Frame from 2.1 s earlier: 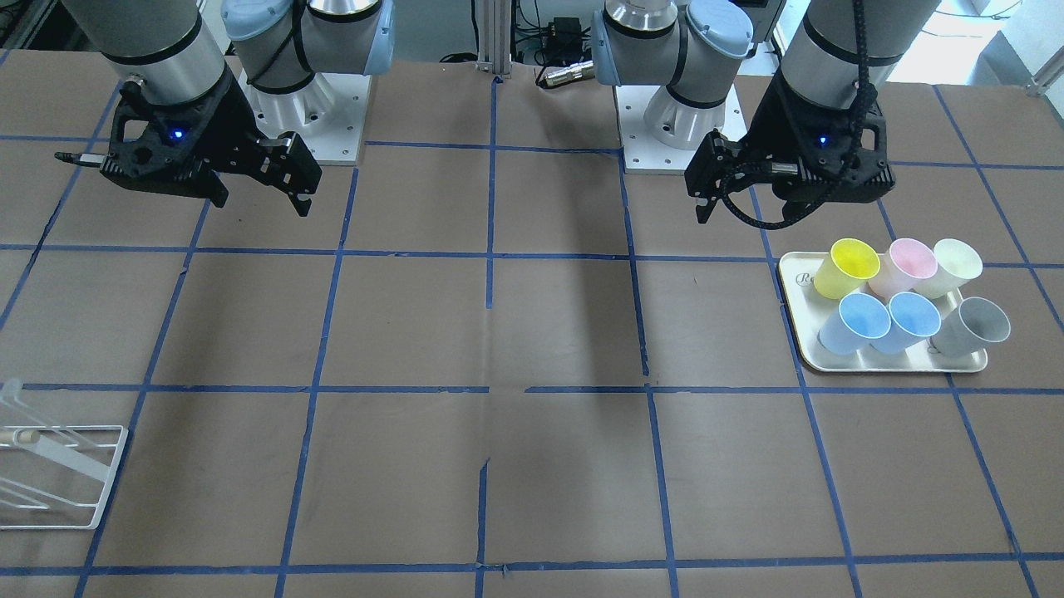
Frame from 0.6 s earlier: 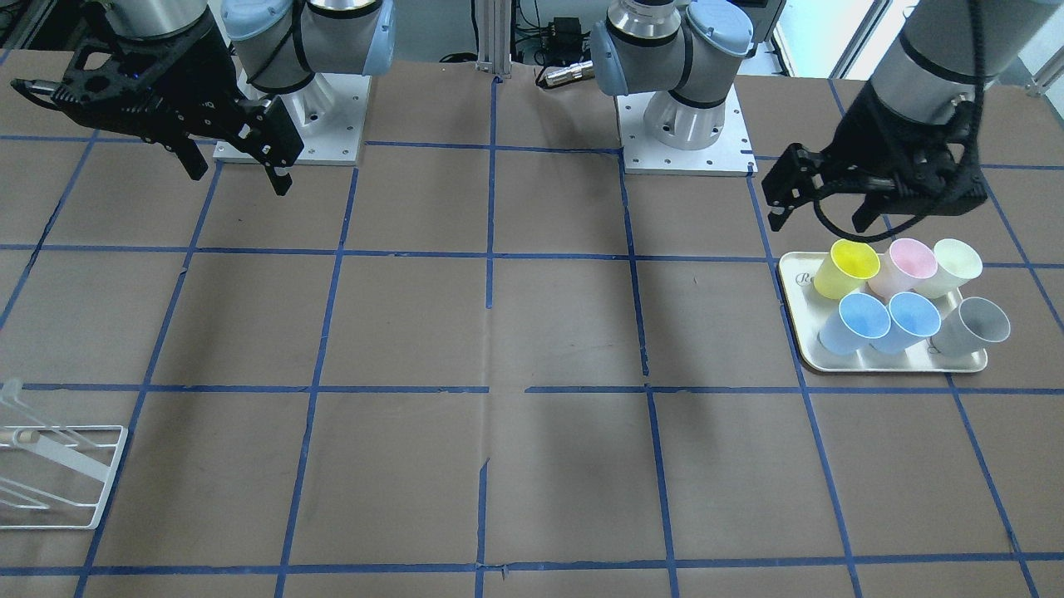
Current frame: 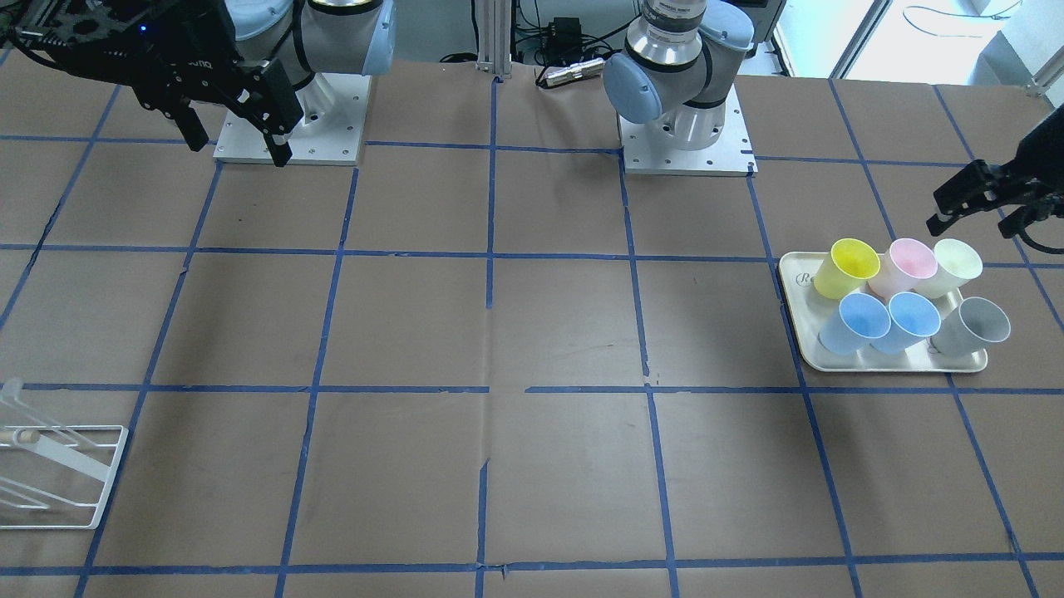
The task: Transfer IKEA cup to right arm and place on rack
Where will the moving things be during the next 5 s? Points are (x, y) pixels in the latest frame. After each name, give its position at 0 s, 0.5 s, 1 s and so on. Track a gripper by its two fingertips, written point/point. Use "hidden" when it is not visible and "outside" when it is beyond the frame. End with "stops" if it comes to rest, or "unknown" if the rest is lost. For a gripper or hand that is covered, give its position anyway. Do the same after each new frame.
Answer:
grey plastic cup: (971, 327) (971, 327) (971, 327) (971, 327) (971, 327) (972, 327) (997, 322) (1005, 318) (986, 315) (930, 319) (857, 323)
robot's left gripper: (993, 232)/(926, 230) (1052, 255)/(992, 253) (1038, 294)/(986, 293) (1038, 317)/(986, 315) (1023, 325)/(975, 323) (992, 330)/(983, 329) (1006, 328)/(1004, 328) (1053, 311)/(1051, 311) (1034, 311)/(1031, 311) (948, 320)/(945, 320) (893, 327)/(891, 328)
robot's right gripper: (280, 162)/(205, 147) (281, 165)/(206, 150) (280, 166)/(205, 151) (278, 167)/(203, 151) (294, 157)/(222, 142) (308, 184)/(239, 169) (317, 266)/(268, 231) (366, 326)/(340, 272) (435, 316)/(420, 253) (470, 302)/(460, 233) (479, 303)/(470, 233)

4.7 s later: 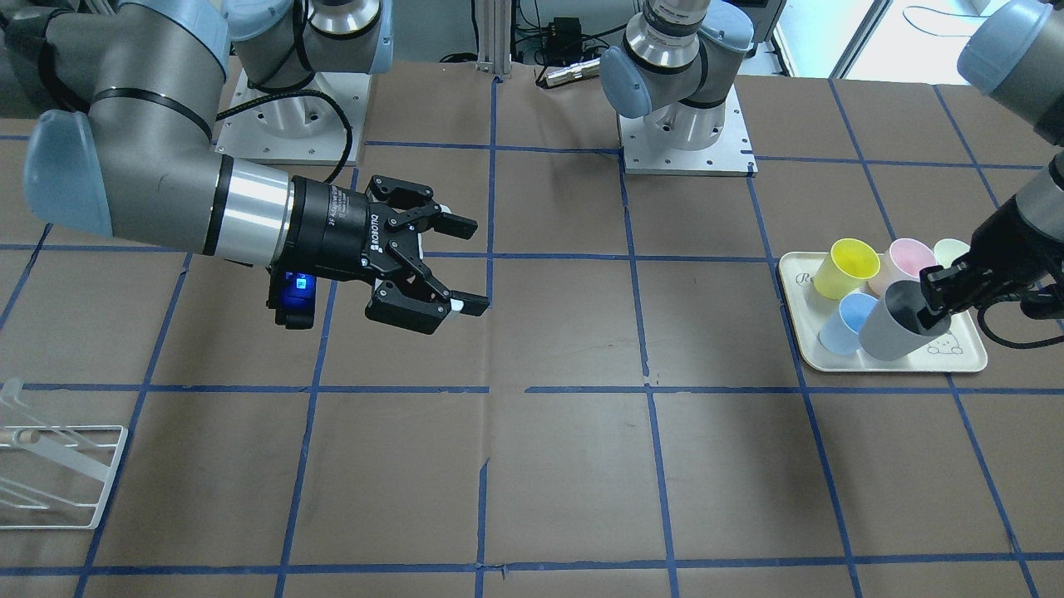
grey plastic cup: (901, 322) (828, 324) (755, 326) (708, 321) (679, 303) (609, 247) (553, 199) (551, 186) (551, 177) (551, 173) (542, 175)
robot's left gripper: (926, 322)/(923, 322) (867, 333)/(865, 333) (777, 338)/(775, 338) (725, 330)/(723, 329) (695, 317)/(695, 317) (607, 260)/(606, 258) (562, 226)/(561, 224) (559, 212)/(559, 210) (558, 207)/(558, 204) (558, 205)/(558, 203) (565, 222)/(560, 180)
robot's right gripper: (476, 300)/(468, 231) (479, 304)/(471, 234) (478, 305)/(470, 235) (478, 303)/(471, 233) (489, 296)/(481, 225) (501, 290)/(492, 218) (504, 286)/(497, 212) (508, 274)/(503, 197) (516, 239)/(510, 162) (540, 220)/(531, 148) (544, 212)/(537, 156)

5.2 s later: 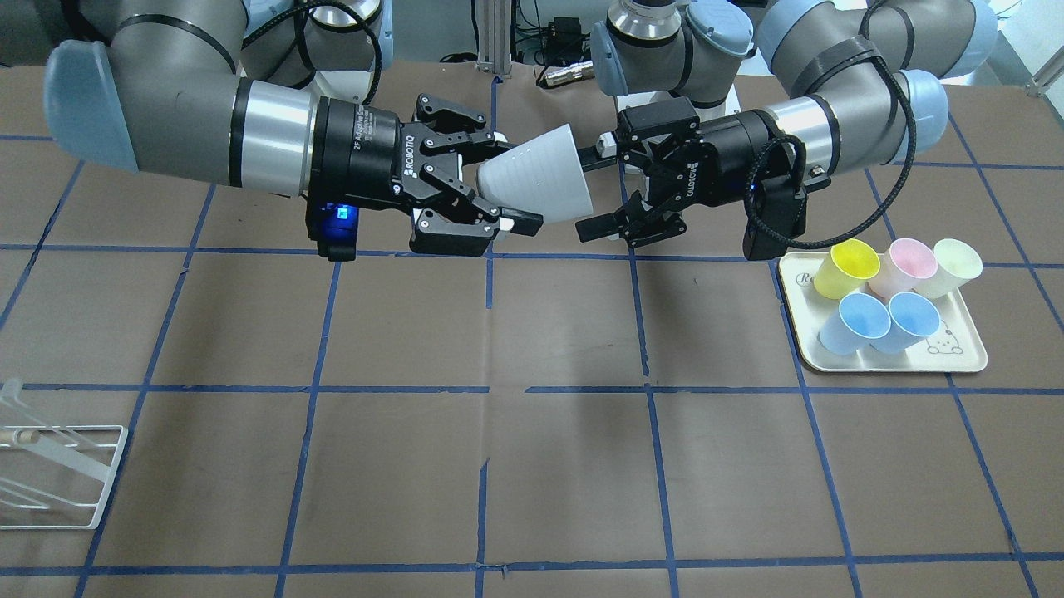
grey plastic cup: (537, 176) (477, 212) (417, 247) (356, 283) (193, 283) (78, 295) (16, 317) (10, 341) (6, 360) (5, 365) (4, 370)
robot's left gripper: (573, 228)/(566, 168) (587, 228)/(575, 172) (668, 271)/(626, 250) (771, 262)/(712, 268) (805, 223)/(731, 236) (807, 228)/(729, 240) (806, 245)/(724, 250) (799, 241)/(718, 245) stops
robot's right gripper: (529, 222)/(525, 165) (464, 268)/(467, 211) (380, 302)/(385, 249) (296, 316)/(297, 266) (172, 312)/(168, 262) (40, 307)/(30, 256) outside outside outside outside outside

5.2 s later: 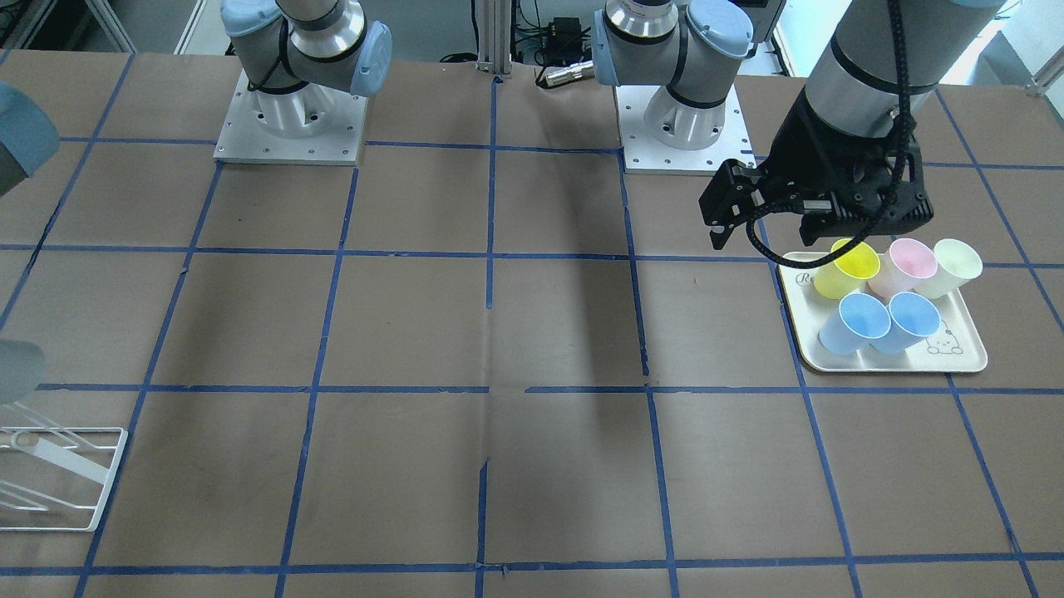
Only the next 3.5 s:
grey plastic cup: (3, 372) (21, 381) (38, 391) (44, 397) stops
robot's right gripper: outside outside outside outside (96, 289)/(54, 228) (214, 240)/(147, 202) (279, 184)/(201, 163) (300, 187)/(224, 174)

